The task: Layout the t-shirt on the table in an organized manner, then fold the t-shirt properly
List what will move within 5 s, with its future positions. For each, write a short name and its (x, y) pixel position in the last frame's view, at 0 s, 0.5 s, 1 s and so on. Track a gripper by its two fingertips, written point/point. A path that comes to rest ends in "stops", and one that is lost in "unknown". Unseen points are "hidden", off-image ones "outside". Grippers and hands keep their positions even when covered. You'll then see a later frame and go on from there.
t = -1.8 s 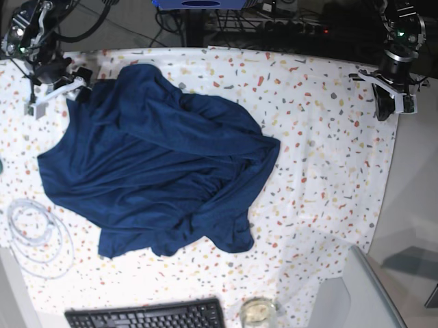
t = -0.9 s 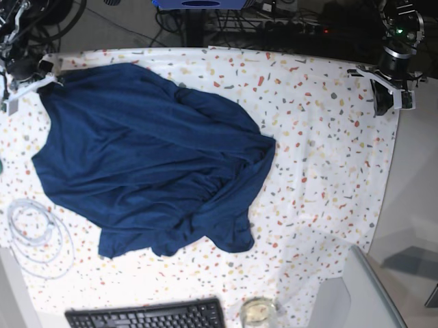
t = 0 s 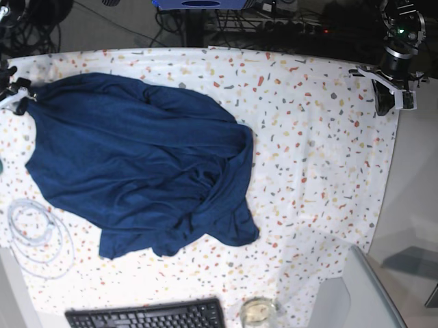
dark blue t-shirt: (138, 161) (138, 161) (138, 161) (132, 161) (132, 161) (132, 161) (131, 161) (131, 161) (131, 161) (131, 154) (131, 150)
robot's left gripper: (380, 113)/(380, 113) (397, 110)/(396, 110) (396, 109)/(396, 109) (393, 108)/(393, 108) (391, 108)/(390, 108) (399, 108)/(383, 109) (397, 106)/(381, 107) (397, 105)/(381, 107) (397, 105)/(381, 106) (395, 101)/(379, 102) (395, 101)/(380, 103)
robot's right gripper: (21, 114)/(8, 108) (13, 184)/outside (40, 176)/(40, 176) (5, 200)/(4, 200) (13, 168)/(13, 168) (41, 133)/(26, 133) (134, 135)/(112, 152) (152, 129)/(133, 146) (144, 129)/(143, 129) (165, 62)/(165, 62) (134, 80)/(122, 90)

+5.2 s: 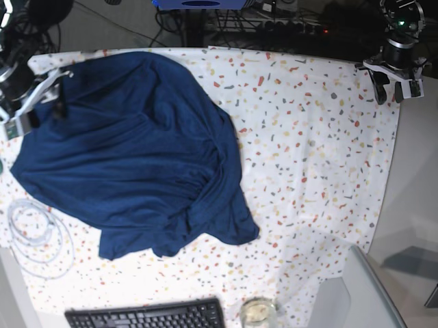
robot's left gripper: (396, 101)/(380, 102) (396, 101)/(380, 103) (395, 101)/(379, 102) (396, 102)/(380, 103) (395, 100)/(379, 102) (394, 93)/(379, 94) (374, 103)/(357, 103) (409, 86)/(394, 89) (417, 80)/(402, 83) stops
robot's right gripper: (53, 127)/(30, 131) (35, 108)/(15, 107) (18, 96)/(17, 96) (12, 92)/(3, 91) (25, 165)/(7, 162) (20, 182)/(4, 175) (152, 153)/(130, 169) (235, 148)/(218, 167) (233, 139)/(215, 154) (238, 132)/(237, 134) (257, 68)/(256, 70)

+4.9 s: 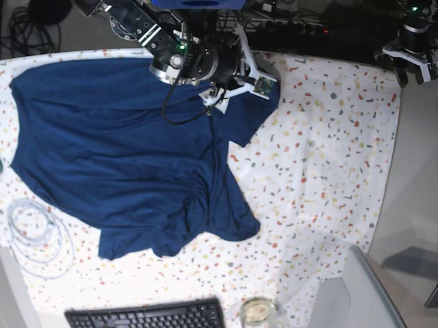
dark blue t-shirt: (134, 142) (135, 141) (136, 140) (136, 140) (136, 140) (136, 140) (136, 140) (136, 140) (138, 140) (140, 141) (143, 141)
robot's left gripper: (416, 82)/(402, 85) (390, 93)/(374, 94) (258, 127)/(258, 127) (296, 117)/(296, 117) (243, 200)/(243, 200) (226, 231)/(213, 229) (230, 213)/(214, 211) (221, 196)/(203, 194) (229, 190)/(212, 189) (220, 195)/(220, 195) (264, 159)/(263, 159)
robot's right gripper: (259, 74)/(258, 76) (255, 94)/(240, 115) (140, 144)/(119, 153) (57, 152)/(56, 152) (58, 145)/(57, 145) (58, 144)/(57, 144) (56, 141)/(56, 141) (57, 140)/(56, 140) (57, 139)/(57, 139) (58, 138)/(57, 138) (68, 128)/(68, 128)

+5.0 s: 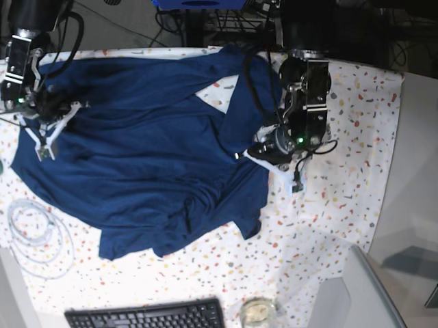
dark blue t-shirt: (143, 141) (149, 143) stops
robot's left gripper: (264, 159)/(263, 159) (289, 130)/(289, 130) (328, 123)/(296, 135) (319, 158)/(319, 158) (324, 155)/(304, 158) (296, 163)/(296, 163) (310, 179)/(310, 179) (299, 173)/(299, 173) (275, 173)/(275, 173) (249, 176)/(248, 176) (296, 168)/(296, 168)
robot's right gripper: (68, 128)/(68, 128) (75, 137)/(75, 137) stops

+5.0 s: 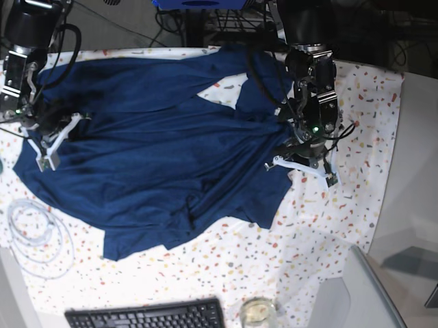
dark blue t-shirt: (152, 143) (152, 143) (152, 143) (152, 143) (152, 143) (152, 143) (158, 143) (162, 143) (164, 143) (165, 143) (161, 149)
robot's left gripper: (296, 168)/(296, 168) (274, 167)/(273, 167) (281, 163)/(281, 163) (313, 164)/(312, 164) (316, 152)/(282, 162) (302, 162)/(294, 165) (328, 144)/(327, 145) (337, 146)/(336, 146) (337, 138)/(336, 139) (339, 139)/(338, 139) (335, 168)/(334, 168)
robot's right gripper: (75, 138)/(74, 138) (75, 137)/(75, 137) (75, 137)/(75, 137) (75, 137)/(75, 137) (75, 137)/(75, 137) (75, 137)/(75, 137) (42, 141)/(42, 141) (25, 111)/(3, 101) (34, 107)/(15, 96) (29, 105)/(27, 104) (10, 148)/(9, 147)

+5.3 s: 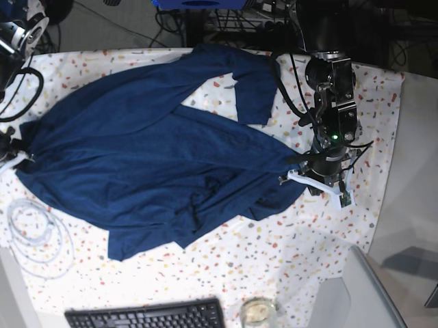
dark blue t-shirt: (159, 152) (162, 153) (168, 153) (172, 154) (174, 157) (174, 163) (177, 162) (179, 160) (179, 159) (179, 157) (179, 155)
robot's left gripper: (312, 192)/(311, 192) (315, 165)/(314, 165) (327, 152)/(326, 152) (340, 143)/(339, 143) (339, 136)/(338, 137) (338, 136)/(337, 136) (339, 117)/(338, 117) (340, 113)/(339, 113) (341, 111)/(340, 111) (345, 111)/(344, 112) (352, 116)/(351, 116)
robot's right gripper: (23, 167)/(22, 166) (84, 125)/(56, 140) (179, 62)/(161, 92) (215, 62)/(202, 92) (199, 84)/(198, 86) (146, 165)/(144, 167) (107, 239)/(105, 240) (39, 187)/(14, 179) (36, 155)/(17, 143) (20, 130)/(19, 130) outside

